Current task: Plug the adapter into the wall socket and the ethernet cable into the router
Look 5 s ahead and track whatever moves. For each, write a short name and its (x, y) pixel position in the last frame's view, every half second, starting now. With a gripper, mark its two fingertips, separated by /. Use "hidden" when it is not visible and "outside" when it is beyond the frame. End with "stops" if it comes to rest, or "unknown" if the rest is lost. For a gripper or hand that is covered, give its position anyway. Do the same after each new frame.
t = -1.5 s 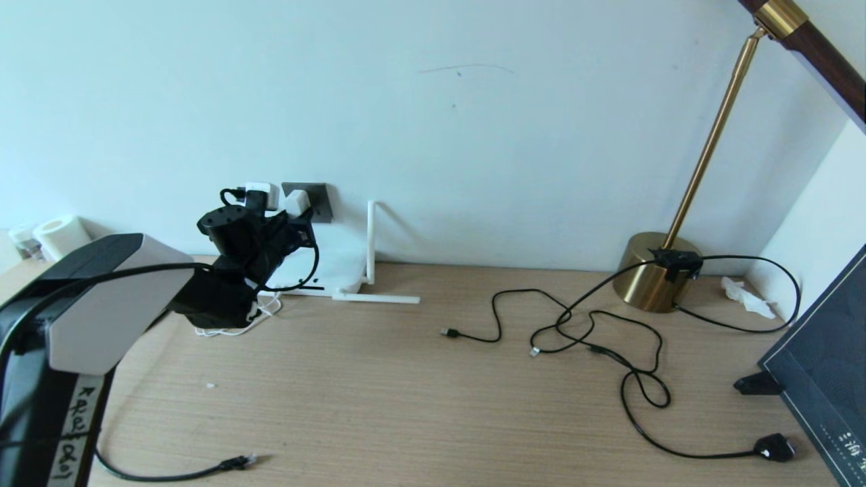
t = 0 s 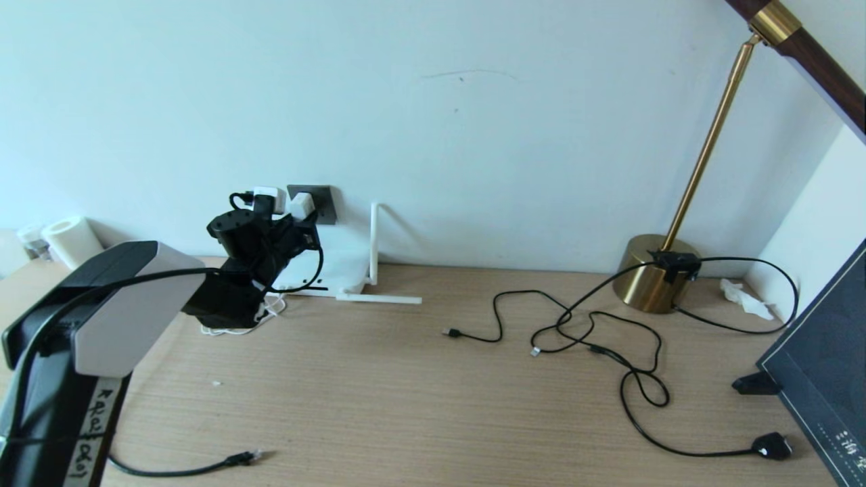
robot's left gripper: (303, 207)/(316, 209) (303, 206)/(316, 208) (303, 207)/(317, 209) (304, 205)/(317, 207) (297, 203)/(325, 207) (287, 205)/(325, 211) (253, 210)/(305, 218) (162, 181)/(231, 178) (111, 159)/(183, 157) (143, 230)/(185, 301) (141, 363)/(109, 480)

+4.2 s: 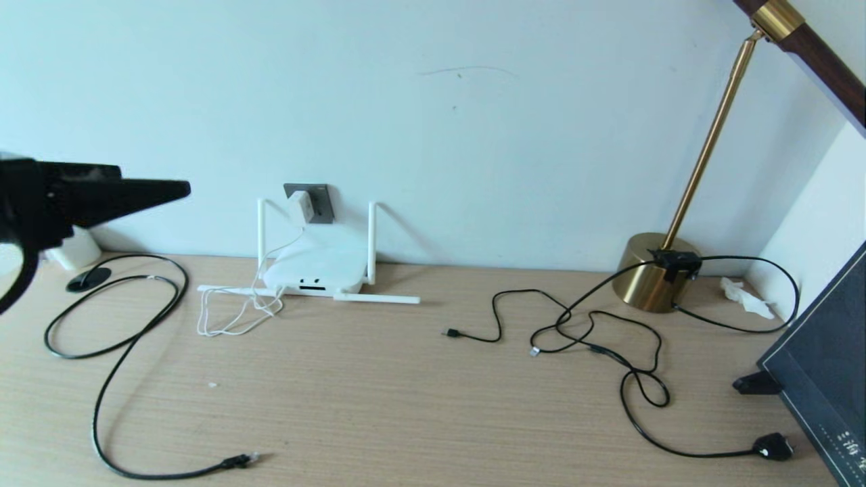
robot's left gripper: (112, 165)/(182, 182) (145, 276)/(158, 373) (144, 391)/outside (176, 399)/outside (193, 420)/outside (225, 411)/outside (240, 401)/(216, 475) (246, 404)/(221, 477) (248, 407)/(223, 480) (245, 410)/(220, 485) (243, 414)/outside

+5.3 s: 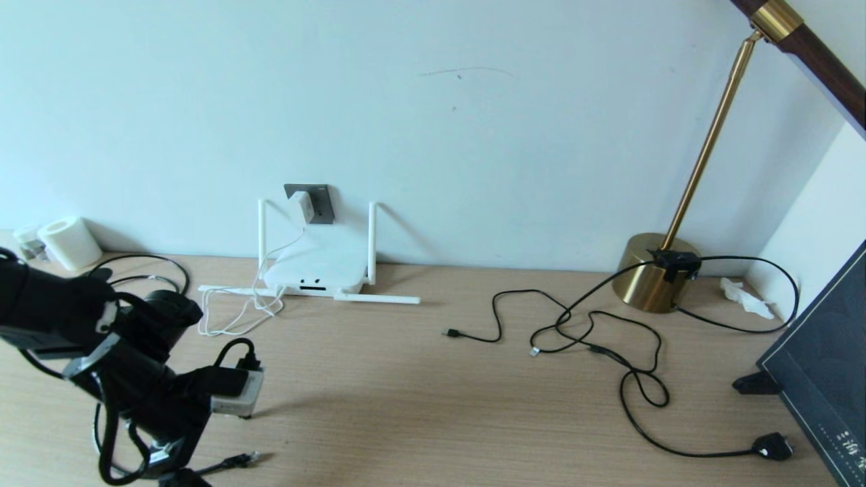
black ethernet cable: (130, 346) (130, 346) (130, 350) (130, 343) (143, 314) (161, 291) (189, 281) (213, 276) (230, 273) (246, 275) (247, 275)
robot's left gripper: (242, 417)/outside (237, 433)/outside (224, 467)/(221, 475) (223, 451)/(222, 454) (255, 301)/(254, 304) (289, 260)/(288, 262) (352, 247)/(352, 249) (402, 231)/(402, 234) (441, 231)/(441, 234) (465, 233)/(465, 237) (463, 232)/(463, 235)
robot's right gripper: outside outside outside outside outside outside outside (604, 210)/(609, 225) (506, 219)/(533, 257) (475, 217)/(511, 260) (449, 221)/(491, 264)

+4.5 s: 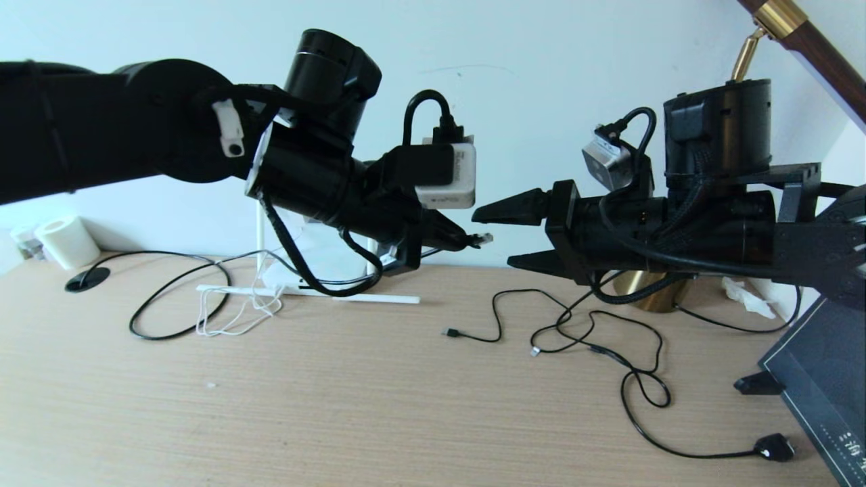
black ethernet cable: (248, 275) (247, 275) (245, 275) (244, 277) (244, 279) (246, 280) (248, 281) (244, 281) (233, 275) (222, 266) (220, 265)
robot's left gripper: (465, 233)/(465, 236) (463, 232)/(463, 235) (463, 233)/(463, 237) (462, 238)/(462, 241) (460, 243)/(460, 247) (460, 228)/(460, 261) (447, 208)/(444, 282) (399, 191)/(404, 294) (377, 124)/(401, 249) (358, 124)/(389, 262) (355, 144)/(387, 281)
robot's right gripper: (472, 217)/(509, 260) (449, 221)/(491, 265) (447, 223)/(488, 264) (466, 245)/(469, 248) (463, 248)/(467, 252) (464, 250)/(468, 254) (467, 242)/(471, 248) (445, 236)/(448, 246) (422, 205)/(424, 216) (391, 197)/(393, 208) (383, 190)/(385, 201)

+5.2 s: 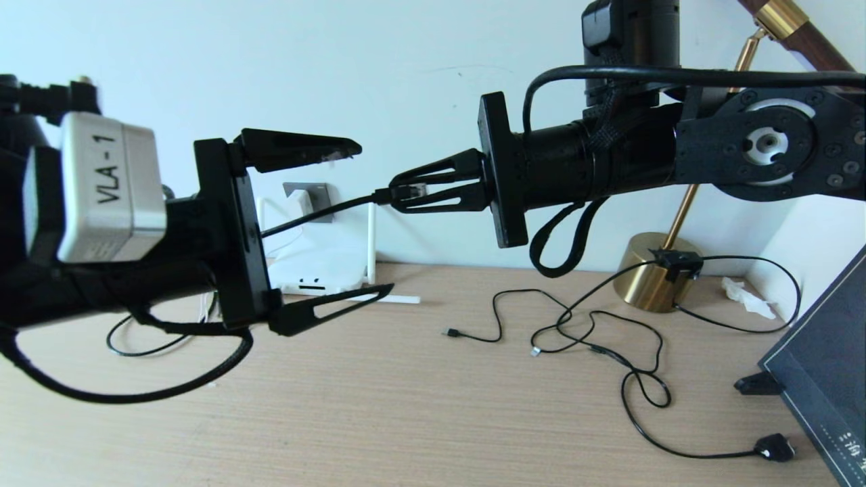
robot's left gripper: (351, 147)/(383, 285) (345, 135)/(381, 277) (348, 146)/(382, 285) (352, 154)/(384, 291) (359, 156)/(391, 296) (369, 191)/(384, 257) (378, 228)/(379, 233) (369, 232)/(370, 237) (357, 184)/(378, 271) (356, 180)/(385, 303) (357, 179)/(388, 315)
robot's right gripper: (387, 190)/(389, 202) (389, 194)/(392, 207) (390, 200)/(393, 213) (387, 205)/(389, 217) (385, 206)/(388, 219) (381, 209)/(383, 222) (372, 214)/(375, 227) (373, 214)/(376, 227) (374, 217)/(377, 230) (379, 216)/(382, 229) (373, 223)/(376, 237)

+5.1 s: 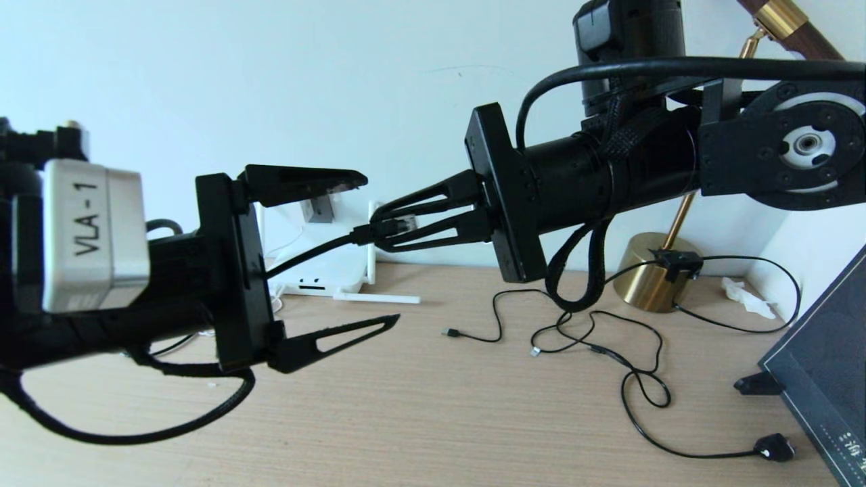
robot's left gripper: (357, 179)/(388, 317) (358, 188)/(386, 312) (370, 240)/(373, 256) (370, 246)/(373, 257) (369, 245)/(372, 256) (367, 244)/(369, 255) (366, 252)/(368, 263) (365, 253)/(367, 263) (357, 219)/(374, 297) (350, 206)/(377, 327) (343, 196)/(375, 337)
robot's right gripper: (368, 227)/(372, 241) (365, 234)/(369, 248) (365, 238)/(369, 252) (364, 240)/(368, 254) (360, 243)/(364, 257) (356, 250)/(360, 265) (356, 254)/(361, 269) stops

